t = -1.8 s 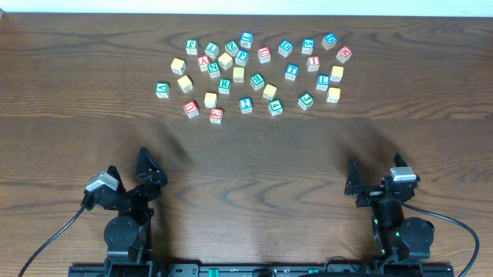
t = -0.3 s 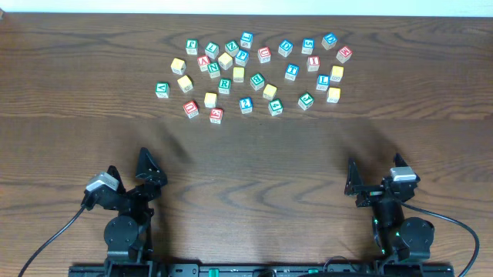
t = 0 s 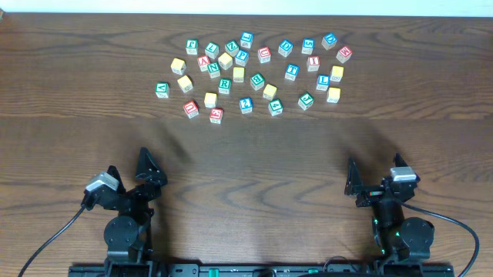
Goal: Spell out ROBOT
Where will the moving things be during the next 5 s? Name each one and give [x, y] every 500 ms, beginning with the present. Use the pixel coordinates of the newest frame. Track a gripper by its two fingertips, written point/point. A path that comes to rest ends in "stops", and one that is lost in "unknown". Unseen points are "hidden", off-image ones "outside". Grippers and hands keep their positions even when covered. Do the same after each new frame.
robot's left gripper: [112, 166]/[144, 150] [112, 166]/[144, 150] [111, 167]/[144, 150] [111, 166]/[148, 152] [112, 133]/[154, 123] [123, 98]/[166, 92] [140, 50]/[182, 48] [151, 50]/[190, 50] [178, 61]/[212, 64] [210, 75]/[236, 80] [211, 71]/[232, 77]

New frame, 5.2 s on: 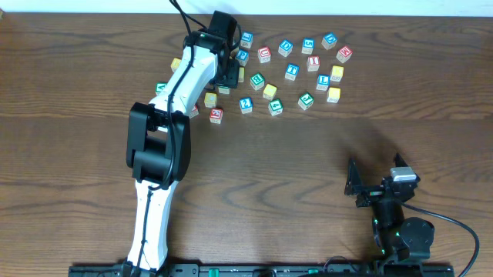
green R block: [224, 86] [224, 86] [224, 86] [222, 90] [222, 109] [222, 127] [223, 142] stops
robot's left gripper: [211, 75]/[230, 80] [212, 75]/[230, 80] [215, 81]/[229, 84] [216, 76]/[224, 78] [200, 85]/[212, 85] [216, 132]/[225, 132] [217, 139]/[226, 139] [217, 139]/[226, 140] [216, 141]/[230, 142] [215, 141]/[230, 143] [211, 129]/[229, 131]

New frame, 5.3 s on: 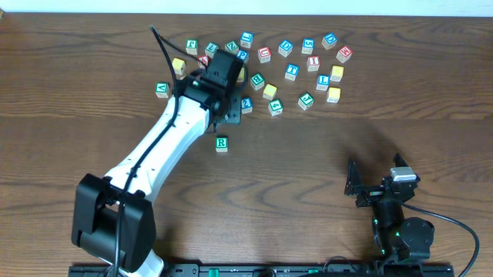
robot's left gripper: [214, 107]/[233, 110] [209, 82]/[228, 86] [209, 82]/[229, 86] [211, 78]/[231, 82] [230, 59]/[249, 64] [228, 59]/[249, 64] [224, 65]/[243, 68] [228, 65]/[242, 67] [231, 71]/[240, 72] [228, 67]/[237, 68] [222, 104]/[233, 105]

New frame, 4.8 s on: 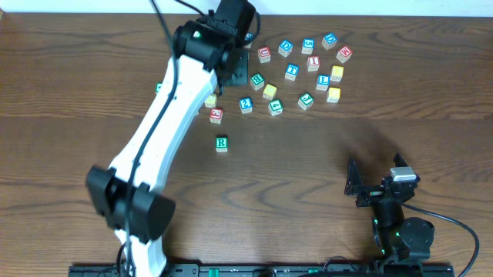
yellow letter block: hidden [240, 135] hidden hidden hidden hidden [238, 146] stops
robot's left gripper: [219, 73]/[229, 74] [236, 127]/[245, 128] [238, 143]/[246, 144] [235, 141]/[244, 142] [233, 141]/[246, 142] [238, 116]/[256, 120] [231, 68]/[252, 72] [230, 59]/[250, 63] [240, 64]/[259, 69] [259, 69]/[276, 74] [261, 59]/[278, 64]

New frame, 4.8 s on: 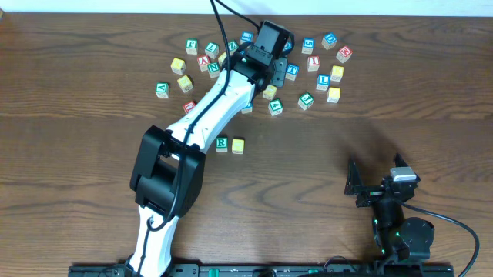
robot's left gripper: [261, 60]/[278, 65] [260, 60]/[276, 66] [259, 64]/[274, 68] [238, 61]/[253, 63] [242, 65]/[259, 67] [246, 74]/[262, 75] [249, 79]/[265, 81] [251, 78]/[260, 79] [248, 80]/[257, 81] [242, 104]/[251, 106] [257, 142]/[265, 146]

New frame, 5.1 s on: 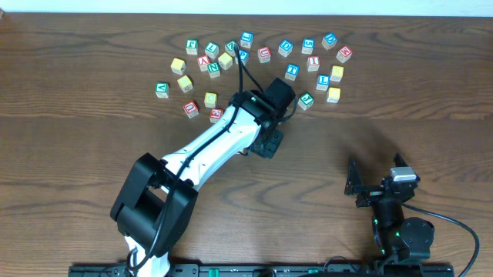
robot's left gripper: [258, 142]/[265, 147] [257, 142]/[265, 150] [256, 139]/[263, 147] [252, 138]/[264, 147] [249, 151]/[258, 155] [252, 159]/[253, 160] [244, 160]/[245, 161] [249, 163]/[250, 163] [254, 135]/[255, 135] [221, 97]/[231, 100] [139, 79]/[163, 80]

